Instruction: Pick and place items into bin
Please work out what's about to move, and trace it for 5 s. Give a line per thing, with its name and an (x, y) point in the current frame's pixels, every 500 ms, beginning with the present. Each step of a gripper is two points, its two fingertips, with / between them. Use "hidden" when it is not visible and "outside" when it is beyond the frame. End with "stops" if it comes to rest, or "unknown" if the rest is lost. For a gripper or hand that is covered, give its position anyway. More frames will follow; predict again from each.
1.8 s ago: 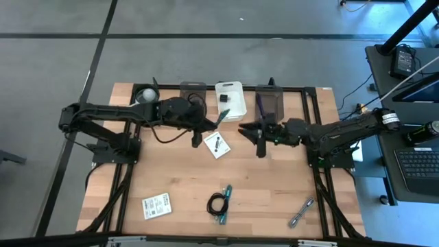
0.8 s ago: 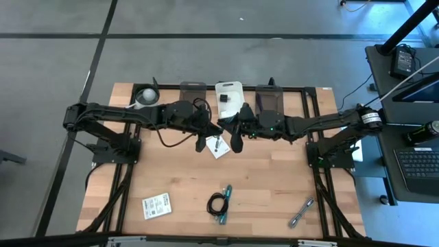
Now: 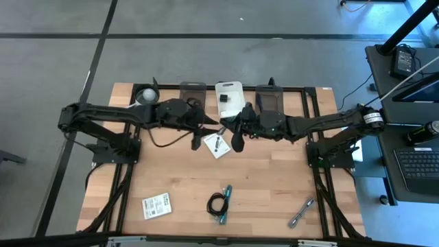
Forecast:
teal pen: (226, 126) hidden hidden hidden (269, 110) (269, 111) (269, 111) hidden hidden (269, 111) (269, 111)
robot's left gripper: (218, 124)/(218, 131) (184, 108)/(185, 114) (178, 109)/(180, 114) (176, 106)/(178, 109) (176, 106)/(178, 109) (176, 106)/(179, 109) (185, 108)/(187, 111) (198, 118)/(200, 121) (210, 132)/(213, 134) (210, 141)/(212, 143) (209, 148)/(212, 150)
robot's right gripper: (220, 122)/(220, 120) (243, 103)/(244, 103) (263, 87)/(263, 87) (266, 105)/(266, 105) (265, 106)/(266, 105) (264, 105)/(268, 103) (266, 89)/(266, 89) (254, 125)/(254, 125) (243, 139)/(243, 138) (234, 144)/(235, 144) (235, 144)/(236, 143)

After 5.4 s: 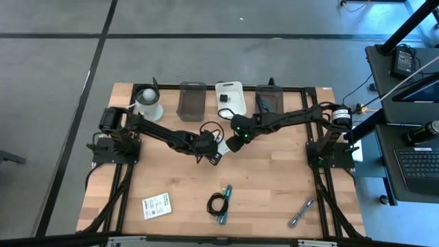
white card with pen picture: (217, 145) (214, 143) (213, 142) (214, 143) (215, 143) (216, 144) (218, 146) (218, 152) (216, 157) (213, 159) (211, 161)
robot's left gripper: (211, 149)/(214, 151) (211, 150)/(214, 152) (209, 152)/(212, 154) (211, 147)/(213, 149) (211, 144)/(212, 144) (211, 148)/(212, 148) (211, 151)/(212, 152) (210, 158)/(211, 159) (209, 163)/(210, 164) (208, 165)/(209, 166) (205, 167)/(206, 167)
robot's right gripper: (234, 144)/(236, 143) (230, 143)/(233, 142) (227, 148)/(231, 145) (227, 143)/(232, 140) (226, 140)/(231, 136) (225, 140)/(230, 136) (225, 141)/(229, 137) (224, 146)/(229, 142) (221, 154)/(226, 150) (219, 159)/(223, 155) (218, 159)/(222, 154)

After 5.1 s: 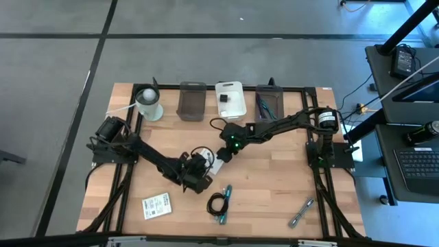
white card with pen picture: (211, 161) (212, 168) (212, 171) (211, 171) (208, 161) (208, 161) (208, 163) (207, 164) (203, 168) (203, 164) (212, 154)
robot's left gripper: (205, 167)/(206, 168) (205, 172)/(206, 173) (202, 177)/(203, 178) (202, 174)/(203, 175) (203, 170)/(204, 171) (202, 168)/(203, 169) (201, 170)/(202, 171) (201, 172)/(202, 173) (200, 174)/(200, 175) (199, 173)/(200, 175) (202, 161)/(205, 165)
robot's right gripper: (217, 159)/(221, 154) (217, 159)/(222, 155) (218, 162)/(222, 159) (219, 167)/(223, 163) (219, 163)/(222, 159) (216, 157)/(220, 154) (215, 161)/(219, 157) (213, 162)/(216, 158) (204, 169)/(206, 166) (203, 167)/(204, 166) (214, 157)/(215, 156)

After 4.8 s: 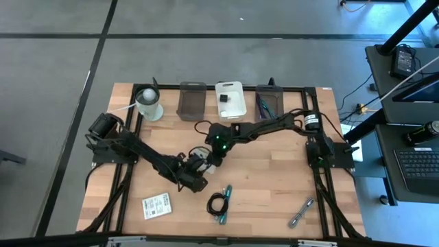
white card with pen picture: (204, 161) (224, 143) (219, 116) (188, 97) (185, 94) (186, 98) (189, 104) stops
robot's left gripper: (199, 168)/(203, 172) (204, 149)/(207, 153) (200, 141)/(203, 145) (180, 133)/(182, 138) (170, 125)/(172, 130) (170, 122)/(172, 126) (170, 121)/(172, 126) (176, 116)/(178, 121) (185, 118)/(188, 123) (205, 126)/(208, 131) (201, 146)/(203, 151)
robot's right gripper: (208, 164)/(208, 163) (226, 147)/(227, 146) (221, 121)/(222, 120) (190, 101)/(191, 101) (185, 97)/(186, 97) (186, 99)/(189, 99) (190, 96)/(195, 95) (225, 94)/(230, 90) (247, 122)/(250, 118) (272, 144)/(275, 141) (267, 166)/(267, 166)

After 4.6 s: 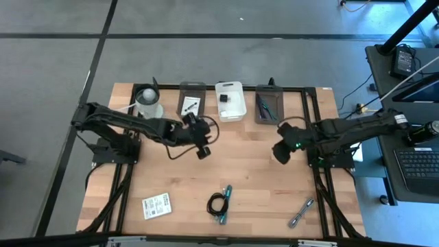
coiled black cable: (217, 204) (217, 204) (217, 204) (217, 204) hidden (217, 204) (215, 202) (233, 156) (254, 117) (266, 107) (268, 108)
robot's left gripper: (208, 130)/(211, 135) (196, 149)/(198, 154) (187, 168)/(187, 174) (180, 176)/(179, 182) (177, 180)/(176, 186) (176, 181)/(175, 187) (177, 180)/(175, 187) (183, 171)/(182, 177) (189, 145)/(190, 150) (187, 125)/(190, 130) (188, 122)/(191, 126)
robot's right gripper: (272, 149)/(274, 146) (265, 171)/(265, 171) (244, 188)/(244, 188) (221, 193)/(222, 192) (218, 203)/(218, 195) (218, 198)/(219, 190) (217, 194)/(217, 193) (236, 151)/(236, 150) (258, 110)/(258, 109) (271, 101)/(271, 100) (271, 103)/(273, 101)

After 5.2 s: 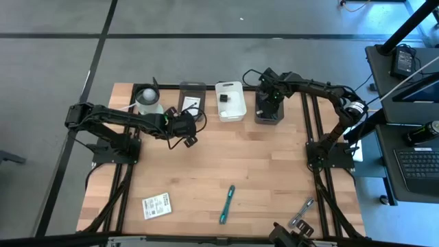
silver-gray pen: (301, 213) (301, 213) (301, 213) (301, 213) (301, 213) (301, 213) (301, 213) hidden hidden hidden (261, 154)
robot's left gripper: (188, 122)/(191, 126) (189, 123)/(192, 128) (189, 124)/(192, 128) (190, 133)/(190, 138) (184, 136)/(184, 142) (178, 138)/(178, 143) (178, 137)/(178, 143) (179, 137)/(179, 142) (179, 137)/(180, 142) (179, 137)/(179, 142) (185, 132)/(185, 137)
robot's right gripper: (272, 102)/(274, 99) (271, 96)/(274, 92) (273, 97)/(280, 90) (265, 103)/(272, 99) (257, 146)/(265, 143) (279, 185)/(291, 184) (297, 208)/(308, 204) (306, 215)/(302, 203) (306, 217)/(299, 208) (292, 211)/(292, 210) (259, 156)/(259, 155)

